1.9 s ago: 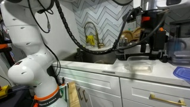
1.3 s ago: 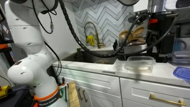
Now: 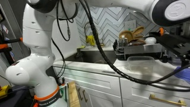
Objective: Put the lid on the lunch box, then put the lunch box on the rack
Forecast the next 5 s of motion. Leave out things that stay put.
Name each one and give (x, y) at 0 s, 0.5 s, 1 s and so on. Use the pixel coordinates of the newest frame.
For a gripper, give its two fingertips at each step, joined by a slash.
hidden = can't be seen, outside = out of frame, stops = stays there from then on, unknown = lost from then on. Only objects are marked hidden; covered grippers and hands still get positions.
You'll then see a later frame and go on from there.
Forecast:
blue plastic lid: (188, 75) (188, 75) (188, 75) (188, 75) (188, 73) (187, 69) (185, 65) (175, 62) (156, 57) (147, 55) (142, 55)
gripper: outside/(185, 69) outside outside outside outside outside outside outside (170, 61)/(169, 61) (155, 59)/(154, 58) (154, 59)/(153, 58)

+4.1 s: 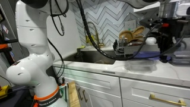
blue plastic lid: (151, 56) (146, 55) (142, 56) (142, 59) (142, 60) stops
gripper: (163, 60)/(162, 59) (155, 59)/(154, 58) (153, 59)/(152, 58) (154, 64)/(153, 63) (152, 64)/(152, 63) (151, 64)/(150, 63) (152, 64)/(151, 63) (150, 65)/(150, 64) (152, 66)/(149, 62) (157, 59)/(148, 52) (159, 56)/(149, 50)

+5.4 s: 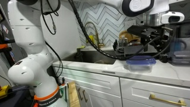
blue plastic lid: (141, 60) (141, 60) (141, 60) (141, 60) (140, 60) (139, 59) (136, 57) (131, 51) (129, 49) (130, 40) (131, 28)
clear plastic lunch box: (140, 64) (140, 64) (140, 64) (140, 64) (139, 64) (138, 64) (136, 62) (131, 56) (130, 54) (130, 45) (132, 33)
gripper: (159, 59)/(146, 52) (161, 62)/(145, 55) (159, 66)/(143, 57) (156, 66)/(143, 56) (155, 68)/(143, 57) (150, 66)/(146, 62) (148, 61)/(146, 59) (142, 54)/(140, 52) (140, 52)/(138, 50) (136, 41)/(134, 39) (142, 30)/(141, 28)

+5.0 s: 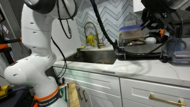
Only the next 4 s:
blue plastic lid: (131, 28) (137, 27) (136, 29) (135, 32) (134, 35) (134, 36) stops
clear plastic lunch box: (132, 33) (137, 32) (137, 34) (136, 36) (135, 38) stops
gripper: (142, 30)/(141, 28) (147, 28)/(146, 26) (145, 30)/(144, 28) (143, 32)/(142, 31) (141, 34)/(140, 33) (141, 35)/(138, 33) (145, 31)/(137, 26) (147, 22)/(137, 17) (148, 18)/(137, 13)

